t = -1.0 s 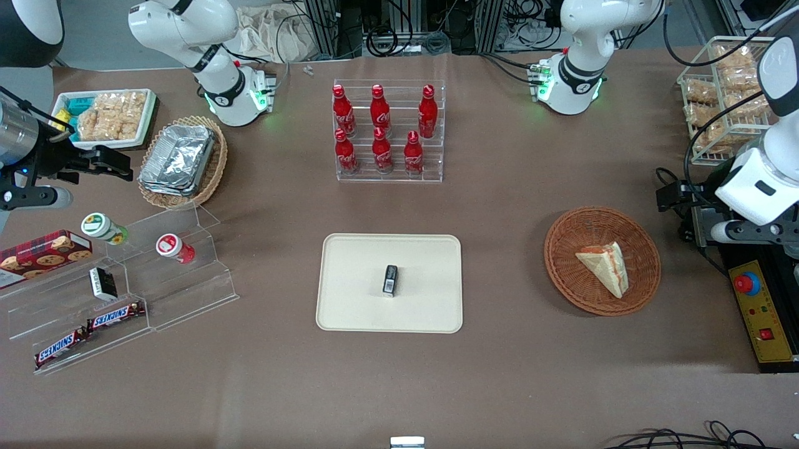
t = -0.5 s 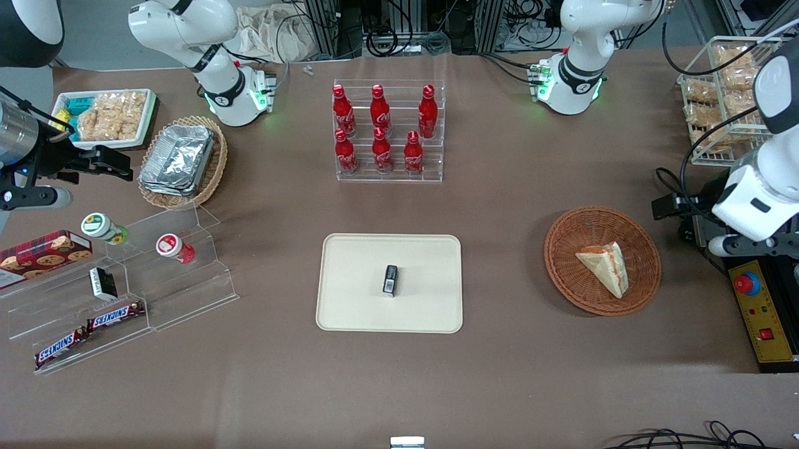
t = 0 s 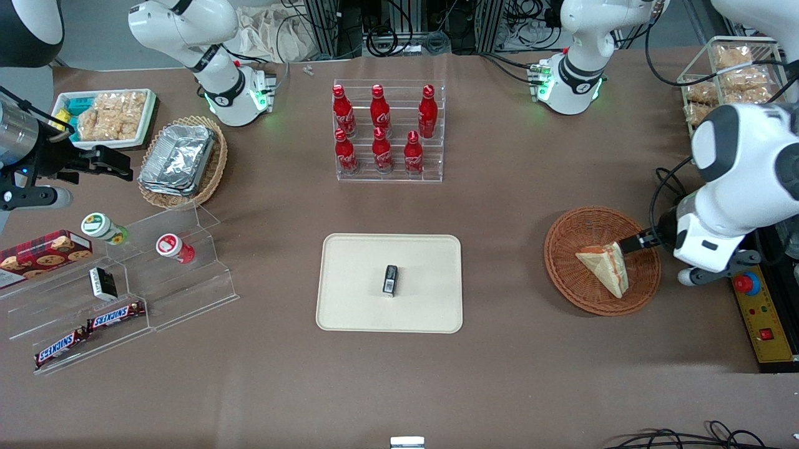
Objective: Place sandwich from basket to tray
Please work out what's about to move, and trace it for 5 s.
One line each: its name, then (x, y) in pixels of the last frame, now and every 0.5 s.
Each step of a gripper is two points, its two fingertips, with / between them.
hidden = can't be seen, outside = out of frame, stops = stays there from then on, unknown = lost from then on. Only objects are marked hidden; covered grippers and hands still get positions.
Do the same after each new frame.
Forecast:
triangular sandwich: (605, 267) (605, 267) (605, 267) (605, 267) (606, 267) (610, 272) (634, 258) (616, 249) (555, 260) (482, 284) hidden
gripper: (627, 254)/(664, 240) (612, 266)/(641, 247) (607, 272)/(633, 252) (602, 270)/(627, 250) (601, 271)/(615, 256) (608, 272)/(614, 266) (635, 261)/(641, 254) (652, 247)/(659, 242) (552, 254)/(560, 252) (479, 279)/(486, 278) (447, 277)/(454, 277)

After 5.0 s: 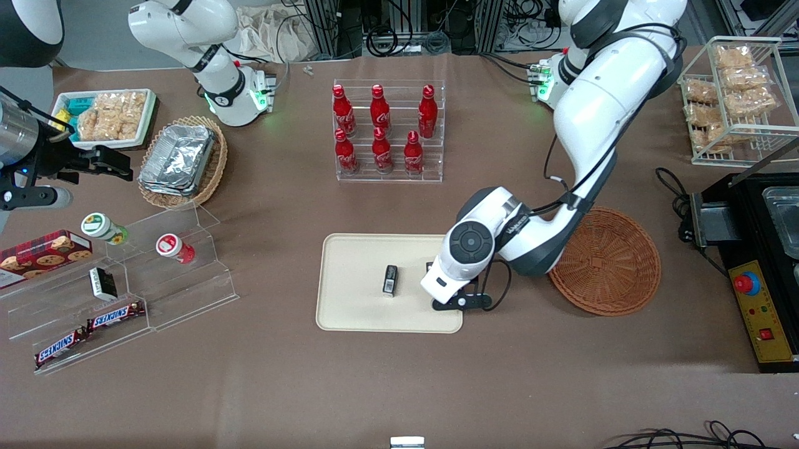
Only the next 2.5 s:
gripper: (448, 277)/(455, 276) (437, 278)/(454, 277) (437, 289)/(472, 285) (496, 283)/(538, 275) (575, 247)/(621, 241) (609, 217)/(654, 212)

